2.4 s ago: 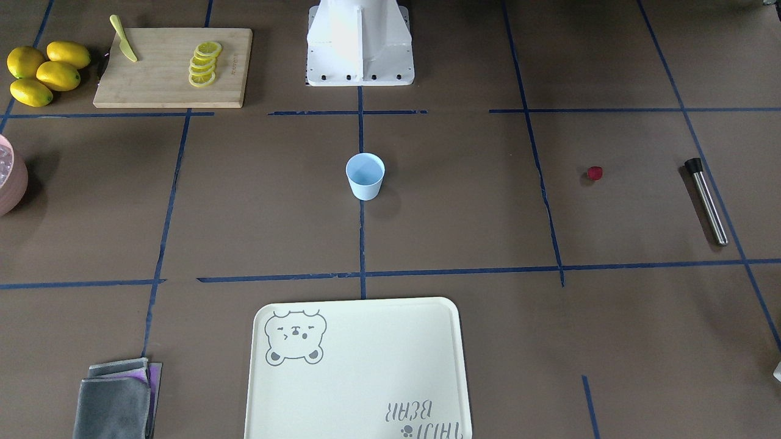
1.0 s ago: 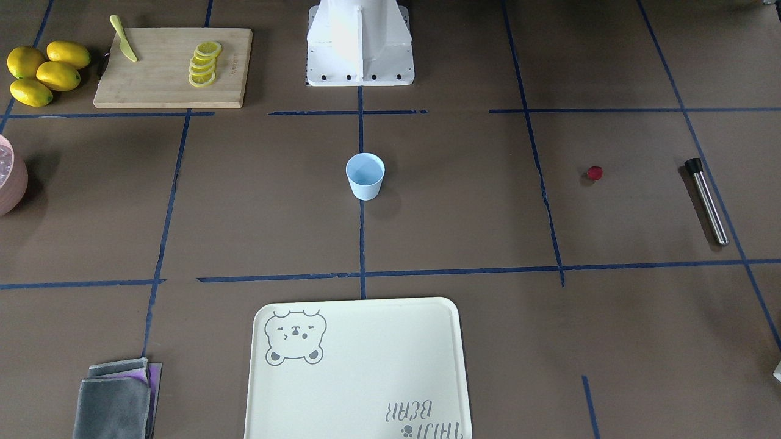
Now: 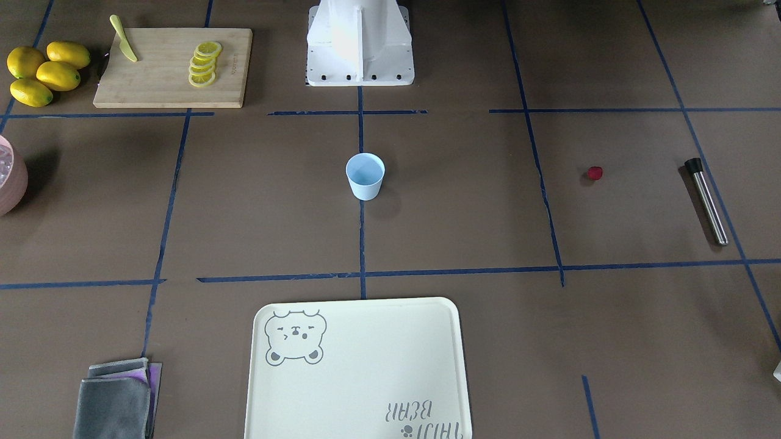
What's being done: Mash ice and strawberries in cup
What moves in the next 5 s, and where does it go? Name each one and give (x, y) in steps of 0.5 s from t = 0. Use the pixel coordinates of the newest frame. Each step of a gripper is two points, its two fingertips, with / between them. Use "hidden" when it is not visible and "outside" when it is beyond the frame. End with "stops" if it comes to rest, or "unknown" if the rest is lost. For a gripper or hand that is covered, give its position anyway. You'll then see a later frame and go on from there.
clear ice cube: hidden hidden hidden hidden hidden hidden hidden hidden hidden (195, 163) (261, 159)
robot's right gripper: outside outside outside outside outside outside outside outside (26, 165)/(17, 161) (186, 166)/(177, 162) (332, 152)/(322, 148)

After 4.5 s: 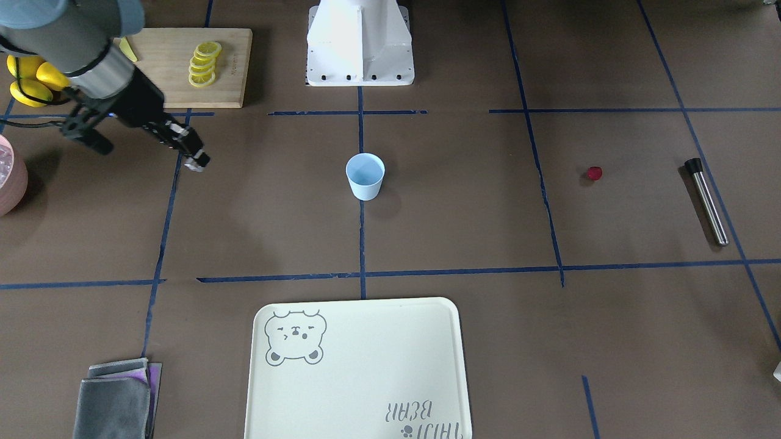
clear ice cube: (195, 163) (261, 159) (327, 155) (363, 165) (364, 183) stops
robot's right gripper: (188, 165)/(179, 162) (333, 152)/(323, 148) (371, 154)/(361, 150) (374, 156)/(363, 152) (375, 158)/(358, 152) (285, 165)/(261, 157) (115, 173)/(82, 170) outside outside outside outside

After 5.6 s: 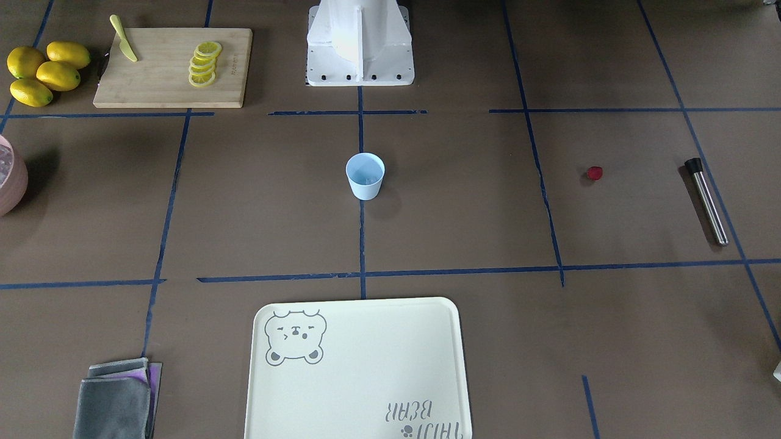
clear ice cube: hidden hidden hidden hidden hidden (326, 150) (339, 162) (354, 174) (362, 182) stops
robot's right gripper: outside outside outside (11, 173)/outside (187, 169)/(176, 168) (321, 152)/(310, 151) (366, 152)/(355, 151) (373, 157)/(361, 156) (376, 154)/(350, 152) (254, 158)/(224, 155) (76, 163)/(31, 163)

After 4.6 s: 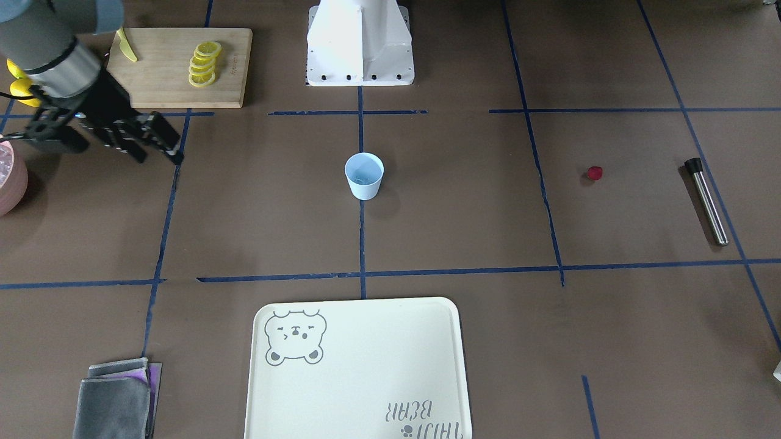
robot's right gripper: (199, 162)/(166, 160) (35, 161)/outside outside outside outside outside outside outside outside (122, 168)/(114, 164) (288, 152)/(279, 148)

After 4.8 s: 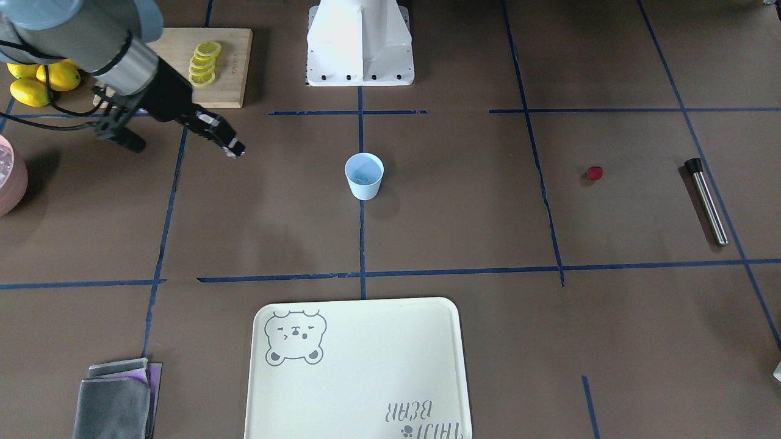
clear ice cube: (232, 151) (335, 153) (365, 157) (367, 173) (365, 180) stops
robot's left gripper: outside outside outside outside outside outside/(770, 112) (725, 140)/(687, 134) (659, 159)/(619, 156) (626, 169)/(588, 169) (614, 174)/(578, 176) (613, 175)/(577, 177)
robot's right gripper: (226, 155)/(218, 152) (345, 155)/(335, 152) (378, 160)/(368, 157) (380, 162)/(367, 158) (381, 162)/(352, 152) (262, 170)/(229, 157) (138, 176)/(102, 169) (121, 178)/(84, 172) stops

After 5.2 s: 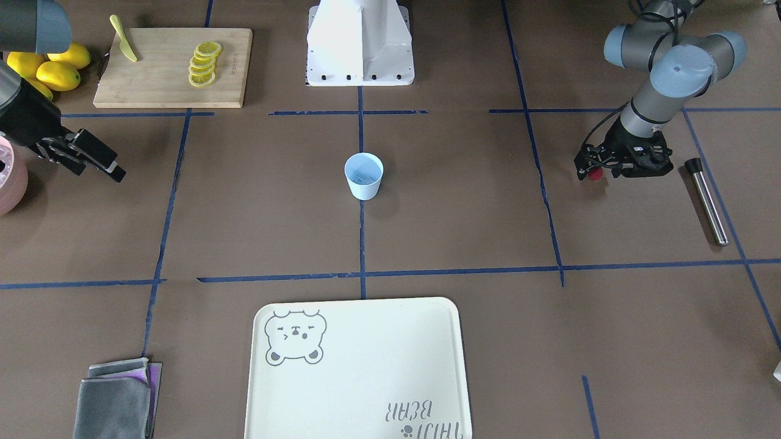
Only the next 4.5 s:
red strawberry: (594, 173) (542, 170) (489, 167) (429, 162) (381, 160) (374, 170) (366, 181) stops
robot's left gripper: (610, 176)/(578, 178) (597, 177)/(584, 178) (537, 181)/(525, 180) (421, 163)/(408, 161) (380, 165)/(366, 163) (377, 165)/(364, 163) (380, 165)/(361, 162) (388, 163)/(356, 157) (457, 182)/(425, 176) (631, 199)/(598, 189)
robot's right gripper: (122, 179)/(84, 173) (121, 179)/(83, 173) (118, 179)/(81, 173) (116, 179)/(78, 173) (116, 179)/(78, 173) (116, 179)/(78, 173) (115, 180)/(77, 174) (111, 181)/(74, 174) (55, 189)/(14, 182) outside

